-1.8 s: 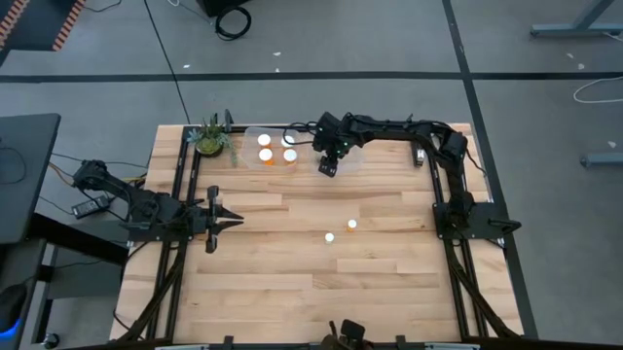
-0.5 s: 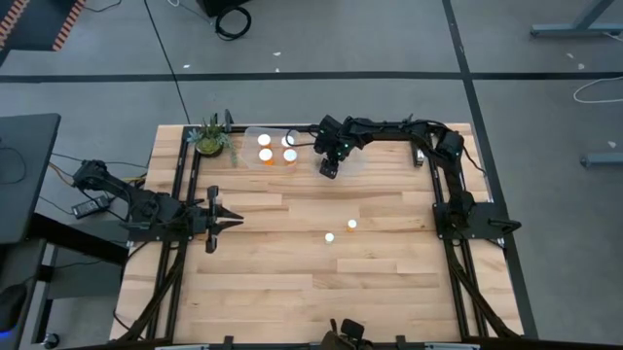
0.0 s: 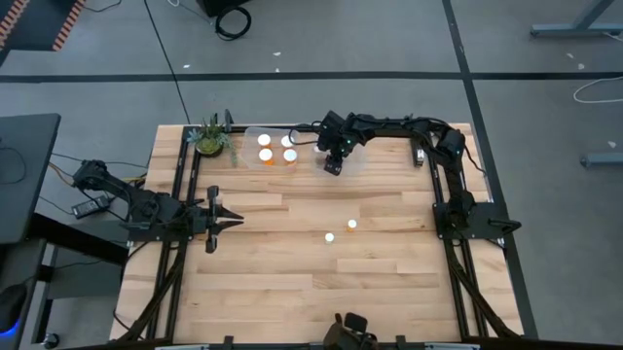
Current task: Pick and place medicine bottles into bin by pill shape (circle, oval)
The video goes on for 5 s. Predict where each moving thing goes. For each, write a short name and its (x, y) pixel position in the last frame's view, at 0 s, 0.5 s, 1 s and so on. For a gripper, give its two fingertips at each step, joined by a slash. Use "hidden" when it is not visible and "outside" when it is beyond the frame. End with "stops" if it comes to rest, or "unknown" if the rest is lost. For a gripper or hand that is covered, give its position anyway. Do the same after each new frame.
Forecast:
robot's left gripper: (244, 218)/(244, 222) (244, 218)/(244, 222) (244, 219)/(244, 222) (244, 219)/(244, 222) (244, 218)/(244, 222) (244, 218)/(244, 222) (237, 218)/(236, 222) (238, 191)/(238, 193) (263, 197)/(264, 200) (292, 200)/(295, 210) (310, 200)/(315, 217)
robot's right gripper: (328, 165)/(331, 157) (327, 165)/(328, 159) (337, 162)/(338, 155) (363, 147)/(363, 140) (365, 153)/(364, 146) (360, 164)/(359, 156) (355, 178)/(355, 170) (356, 188)/(355, 180) (341, 200)/(339, 192) (328, 209)/(326, 200) (322, 208)/(320, 199)

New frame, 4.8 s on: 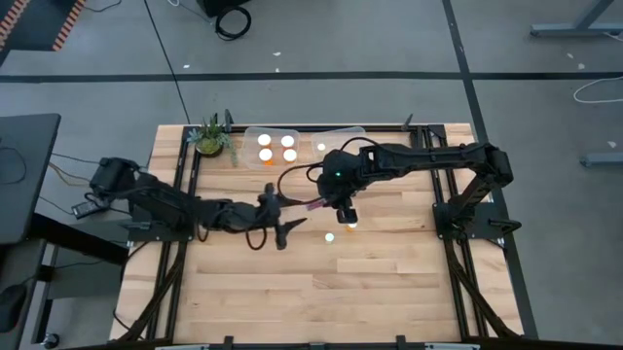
pink medicine bottle: (317, 204) (317, 204) (317, 203) (317, 203) (318, 202) (319, 199) (322, 198) (334, 220) stops
robot's left gripper: (303, 202)/(307, 218) (314, 199)/(319, 215) (315, 199)/(319, 212) (315, 201)/(318, 208) (315, 200)/(317, 207) (316, 196)/(319, 204) (320, 192)/(321, 201) (321, 199)/(322, 206) (315, 208)/(317, 215) (305, 217)/(307, 223) (300, 220)/(302, 227)
robot's right gripper: (325, 208)/(323, 200) (324, 209)/(322, 201) (325, 208)/(324, 199) (326, 208)/(325, 199) (327, 206)/(325, 196) (339, 203)/(334, 187) (336, 217)/(328, 199) (345, 207)/(339, 190) (351, 212)/(347, 197) (362, 224)/(358, 209) (361, 230)/(357, 216)

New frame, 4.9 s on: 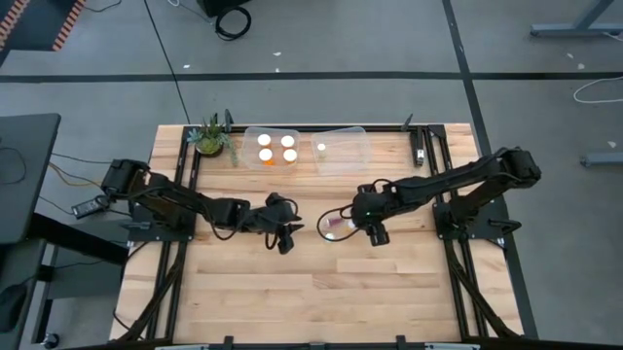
robot's right gripper: (362, 230)/(358, 215) (355, 231)/(351, 217) (353, 232)/(349, 221) (348, 225)/(346, 217) (338, 191)/(336, 182) (349, 151)/(350, 144) (347, 157)/(348, 150) (345, 160)/(346, 153) (345, 161)/(346, 151) (342, 156)/(345, 143) (328, 182)/(327, 167)

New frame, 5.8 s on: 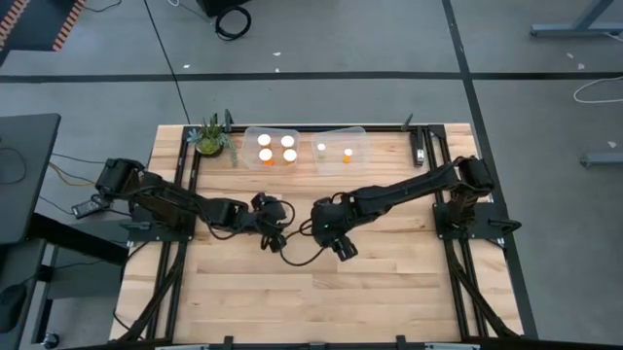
robot's right gripper: (327, 247)/(320, 231) (328, 249)/(322, 233) (332, 250)/(326, 236) (328, 244)/(325, 236) (323, 215)/(320, 207) (330, 155)/(331, 148) (330, 158)/(331, 151) (330, 161)/(332, 154) (330, 162)/(332, 153) (326, 158)/(329, 145) (312, 197)/(309, 181)

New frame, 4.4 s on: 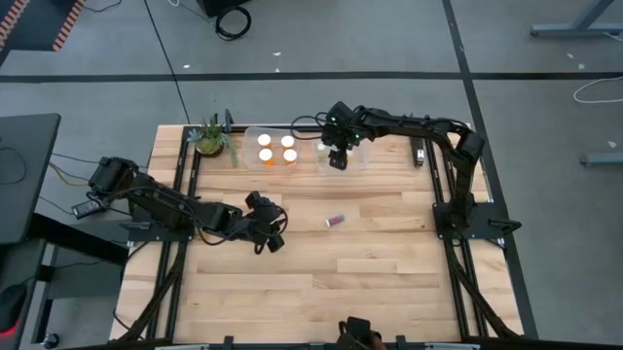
pink medicine bottle: (335, 222) (335, 222) hidden hidden hidden hidden (329, 206) (332, 209) (330, 216) (325, 222) (324, 225)
robot's left gripper: (284, 212)/(288, 218) (284, 212)/(287, 218) (273, 214)/(276, 220) (272, 214)/(275, 219) (273, 214)/(277, 219) (274, 214)/(277, 219) (294, 211)/(297, 217) (317, 201)/(319, 208) (324, 205)/(327, 221) (335, 211)/(337, 227) (335, 216)/(337, 230)
robot's right gripper: (328, 159)/(331, 146) (313, 186)/(312, 170) (327, 230)/(321, 215) (335, 230)/(329, 215) (337, 227)/(334, 218) (332, 221)/(330, 214) (324, 208)/(322, 200) (332, 217)/(329, 208) (329, 222)/(326, 213) (323, 228)/(320, 219) (324, 230)/(320, 221)

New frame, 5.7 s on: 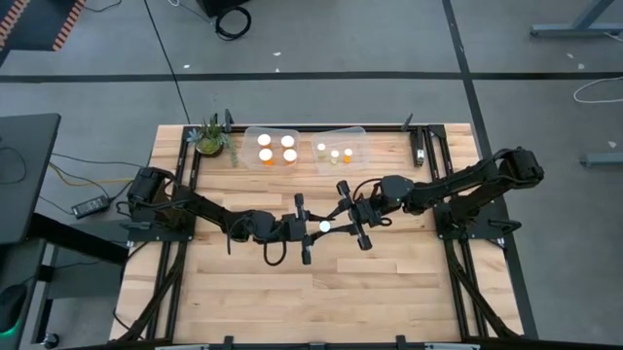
pink medicine bottle: (325, 227) (325, 227) hidden hidden (303, 218) (303, 218) (303, 218) (304, 215) (306, 213) (312, 211) (318, 218)
robot's left gripper: (335, 221)/(336, 229) (335, 220)/(336, 228) (332, 212)/(334, 220) (321, 217)/(322, 218) (312, 219)/(313, 224) (304, 218)/(305, 223) (295, 216)/(296, 221) (295, 216)/(296, 221) (295, 216)/(296, 220) (294, 215)/(297, 221) (301, 212)/(306, 225)
robot's right gripper: (324, 231)/(320, 222) (325, 231)/(320, 220) (334, 220)/(331, 205) (341, 219)/(340, 205) (329, 217)/(329, 203) (316, 219)/(315, 205) (306, 228)/(305, 212) (305, 222)/(306, 209) (307, 219)/(307, 212) (315, 209)/(316, 202) (322, 224)/(321, 215)

